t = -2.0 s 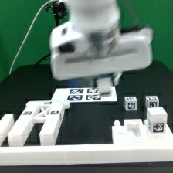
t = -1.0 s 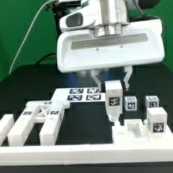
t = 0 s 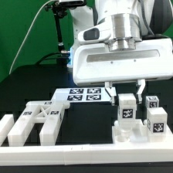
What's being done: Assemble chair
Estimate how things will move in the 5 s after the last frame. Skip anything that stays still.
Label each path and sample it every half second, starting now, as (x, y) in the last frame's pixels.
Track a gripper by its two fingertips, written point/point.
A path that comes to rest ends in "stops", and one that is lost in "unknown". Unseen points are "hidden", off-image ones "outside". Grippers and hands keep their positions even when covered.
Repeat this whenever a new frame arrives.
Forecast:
white chair leg: (127, 114) (122, 117) (121, 120) (120, 124) (119, 125) (119, 125) (120, 125) (118, 125) (119, 125) (121, 125) (122, 125)
gripper: (119, 104)/(134, 102) (115, 107)/(129, 106) (113, 115)/(127, 115) (111, 117)/(128, 116) (103, 117)/(136, 115) (102, 117)/(135, 115) (105, 120)/(139, 116) (102, 122)/(128, 120) (110, 121)/(124, 122) (116, 119)/(122, 124) (114, 117)/(128, 125)

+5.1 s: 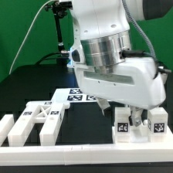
gripper: (111, 117)/(132, 124) (106, 120)/(138, 120) (108, 122)/(137, 120) (114, 120)/(125, 123) (121, 118)/(124, 124) (111, 119)/(135, 125) (107, 122)/(138, 122) (113, 123)/(136, 121) (117, 120)/(130, 123) (123, 120)/(127, 125) (113, 118)/(133, 126)

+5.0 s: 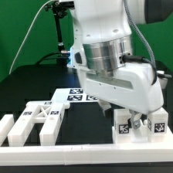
gripper: (113, 118)/(133, 126) (106, 120)/(137, 122) (106, 124)/(137, 120) (115, 122)/(129, 123) (120, 119)/(125, 124) (122, 119)/(122, 125) (121, 113)/(121, 124) (118, 96)/(120, 106) (117, 93)/(125, 102) (112, 99)/(136, 102) (104, 103)/(135, 101)

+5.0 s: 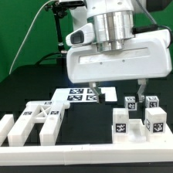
white chair leg: (121, 126) (121, 126) (121, 126) (121, 126) (116, 124) (112, 122) (101, 111) (85, 94) (92, 98) (91, 105) (86, 117)
white chair leg: (156, 125) (156, 125) (156, 125) (156, 125) (151, 123) (146, 121) (135, 110) (119, 91) (122, 95) (120, 104) (114, 117)
white chair seat: (137, 134) (137, 134) (137, 134) (137, 134) (133, 132) (128, 130) (117, 117) (103, 98) (106, 95) (104, 93) (97, 99)
gripper: (104, 103)/(135, 101) (92, 117)/(122, 115) (96, 135)/(126, 135) (104, 135)/(118, 135) (110, 135)/(112, 135) (110, 135)/(112, 135) (81, 110)/(83, 110) (82, 96)/(83, 96) (85, 91)/(86, 90) (84, 92)/(85, 92) (79, 101)/(80, 101)

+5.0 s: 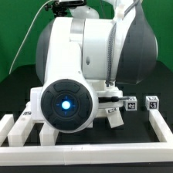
white chair leg: (86, 117) (84, 119) (82, 119) stops
white chair leg: (114, 117) (111, 119) (109, 118) stops
gripper: (79, 101)/(80, 101) (78, 104)/(79, 104) (75, 104)/(79, 103) (66, 104)/(88, 103) (64, 104)/(89, 103) (62, 99)/(88, 98) (44, 87)/(74, 83) (32, 90)/(61, 86) (28, 100)/(57, 98) (32, 117)/(60, 116) (40, 125)/(67, 125)

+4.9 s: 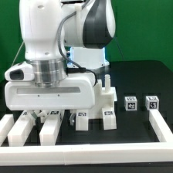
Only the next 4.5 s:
white chair backrest frame: (39, 120) (41, 120) (41, 119) (35, 85) (46, 72) (58, 64) (76, 63) (87, 64) (90, 66) (93, 68)
gripper: (40, 125)/(66, 124) (47, 125)/(59, 125) (47, 125)/(59, 125) (41, 84)/(54, 83) (60, 65)/(73, 64) (65, 64)/(77, 63) (93, 65)/(105, 65) (95, 65)/(107, 65) (103, 69)/(114, 68) (103, 70)/(115, 69)

